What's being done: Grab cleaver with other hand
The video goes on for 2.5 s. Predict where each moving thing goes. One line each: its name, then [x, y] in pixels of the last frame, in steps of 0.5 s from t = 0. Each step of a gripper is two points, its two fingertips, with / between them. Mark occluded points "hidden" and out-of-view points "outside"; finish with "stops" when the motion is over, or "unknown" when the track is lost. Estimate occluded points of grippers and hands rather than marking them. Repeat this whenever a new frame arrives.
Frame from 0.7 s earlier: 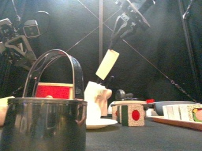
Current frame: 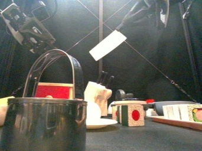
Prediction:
white cleaver with black handle: [110, 43] [111, 32] [112, 26] [114, 27] [116, 26] [117, 25]
robot's left gripper: [69, 51]/[60, 37] [84, 44]/[79, 33] [91, 44]/[87, 32] [97, 37]/[95, 24] [98, 35]/[96, 25] [98, 31]/[97, 27]
robot's right gripper: [131, 14]/[131, 19] outside/[136, 6] [138, 1]/[137, 7] [139, 0]/[138, 7] outside/[140, 5] [142, 1]/[141, 7]

